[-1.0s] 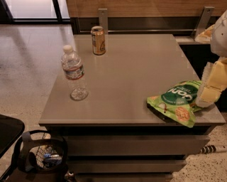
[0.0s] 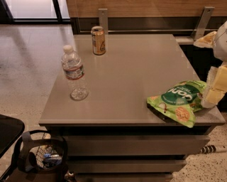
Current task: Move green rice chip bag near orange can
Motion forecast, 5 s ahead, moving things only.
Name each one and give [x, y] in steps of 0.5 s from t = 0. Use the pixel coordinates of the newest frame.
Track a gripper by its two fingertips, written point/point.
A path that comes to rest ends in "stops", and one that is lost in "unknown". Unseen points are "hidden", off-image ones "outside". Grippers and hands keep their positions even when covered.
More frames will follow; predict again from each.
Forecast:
green rice chip bag: [183, 100] [183, 100] [183, 100] [183, 100] [183, 100] [182, 97] [180, 95] [180, 95] [180, 95] [190, 74] [195, 51]
robot gripper: [194, 44]/[206, 106] [182, 53]/[211, 113] [172, 60]/[211, 116] [168, 65]/[204, 116] [164, 70]/[197, 115] [167, 77]/[188, 113] [170, 85]/[182, 108] [172, 89]/[181, 105] [172, 89]/[181, 105] [182, 67]/[190, 82] [187, 45]/[196, 60]

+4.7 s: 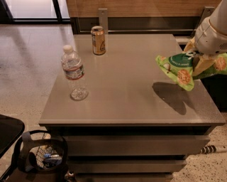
green rice chip bag: [193, 67] [196, 44] [188, 27] [175, 13] [165, 12] [156, 18] [148, 24] [141, 32] [136, 38] [132, 41] [132, 42]
robot gripper: [185, 60]/[194, 75] [188, 37]/[197, 52] [181, 20]/[188, 35] [167, 7]/[174, 21] [158, 7]/[164, 20] [151, 13]/[157, 26] [144, 20]/[149, 31] [138, 28]/[143, 39] [133, 34]/[137, 44] [129, 37]/[134, 48] [129, 39]/[133, 49]

